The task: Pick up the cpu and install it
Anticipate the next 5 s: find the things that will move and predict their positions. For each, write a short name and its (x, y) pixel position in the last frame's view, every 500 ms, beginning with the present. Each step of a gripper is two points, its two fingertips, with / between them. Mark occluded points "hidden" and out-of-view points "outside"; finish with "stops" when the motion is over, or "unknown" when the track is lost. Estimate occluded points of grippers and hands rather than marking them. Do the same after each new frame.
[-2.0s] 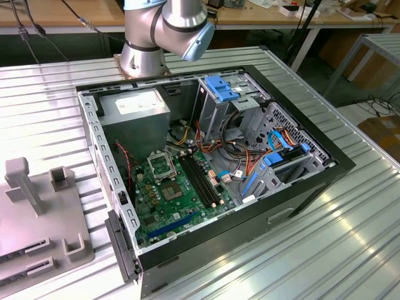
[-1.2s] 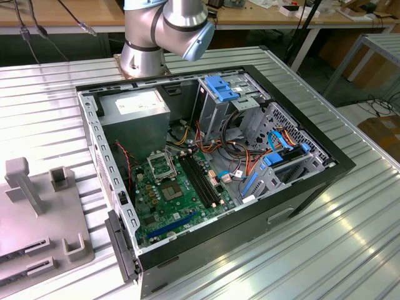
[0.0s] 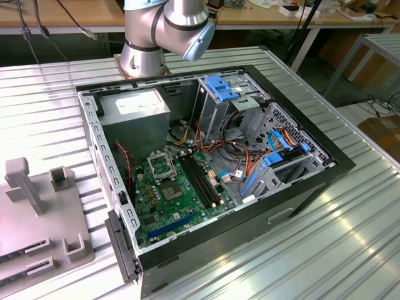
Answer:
gripper: outside outside outside outside outside outside outside outside outside outside (6, 146)/outside

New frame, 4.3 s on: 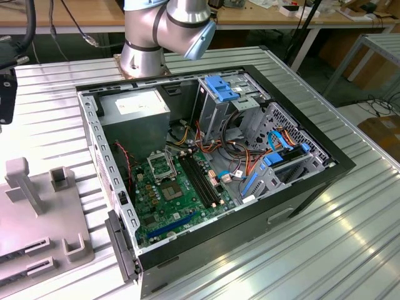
silver square CPU chip: hidden hidden hidden (1, 145) (7, 144) (14, 144) (20, 145) (22, 145) (26, 146) (31, 145) (38, 144)
gripper: outside (2, 146)/outside (10, 145)/outside (17, 143)/outside (29, 141)/outside (36, 141)/outside (40, 142)/(4, 149) (42, 143)/(6, 150) (46, 143)/(10, 150) (52, 142)/(17, 149) (58, 141)/(24, 148)

